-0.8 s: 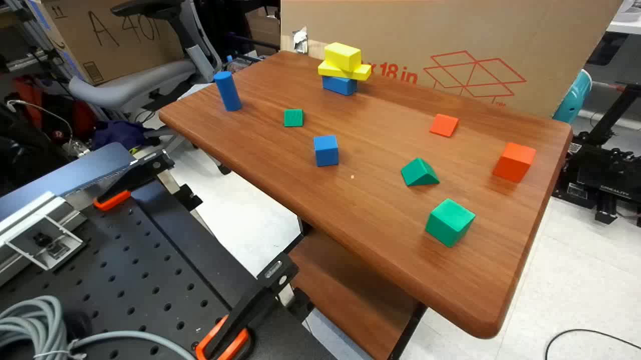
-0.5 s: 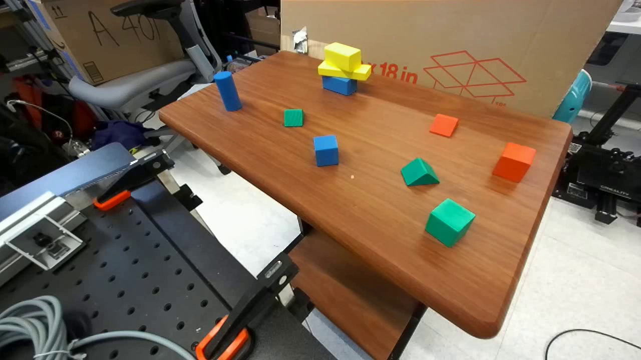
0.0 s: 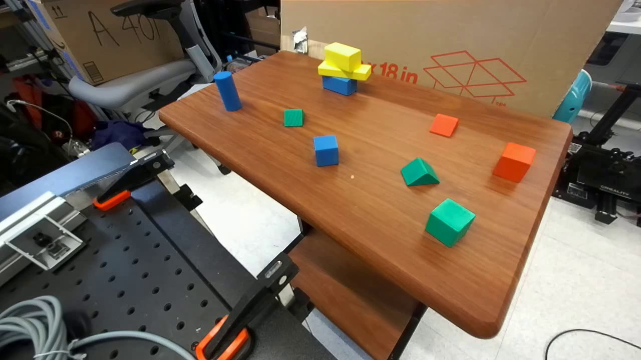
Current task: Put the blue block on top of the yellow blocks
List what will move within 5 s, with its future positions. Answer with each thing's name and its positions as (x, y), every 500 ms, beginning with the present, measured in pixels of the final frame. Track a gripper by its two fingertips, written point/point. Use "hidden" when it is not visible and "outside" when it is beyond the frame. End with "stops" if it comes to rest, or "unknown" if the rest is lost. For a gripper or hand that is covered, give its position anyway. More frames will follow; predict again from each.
blue cube: (327, 151) (327, 151) (327, 151) (327, 151) (327, 151) (327, 151) (327, 151) (327, 151) (321, 138) (308, 106) (295, 74)
gripper: outside outside outside outside outside (299, 72)/(244, 48) (323, 122)/(288, 82) (324, 159)/(303, 120) (335, 171)/(319, 140) (329, 160)/(322, 148) (306, 87)/(298, 77)

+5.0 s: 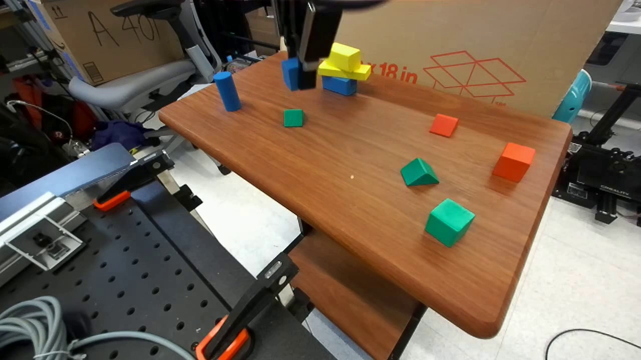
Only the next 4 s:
blue cube: (295, 74) hidden hidden (341, 3) (332, 8) (337, 19) (341, 27) (342, 33) (343, 38)
gripper: (306, 87)/(298, 77) outside outside (357, 14)/(339, 13) (346, 20)/(329, 18) (348, 29)/(333, 27) (353, 45)/(339, 42) (356, 50)/(337, 46) (362, 35)/(322, 28)

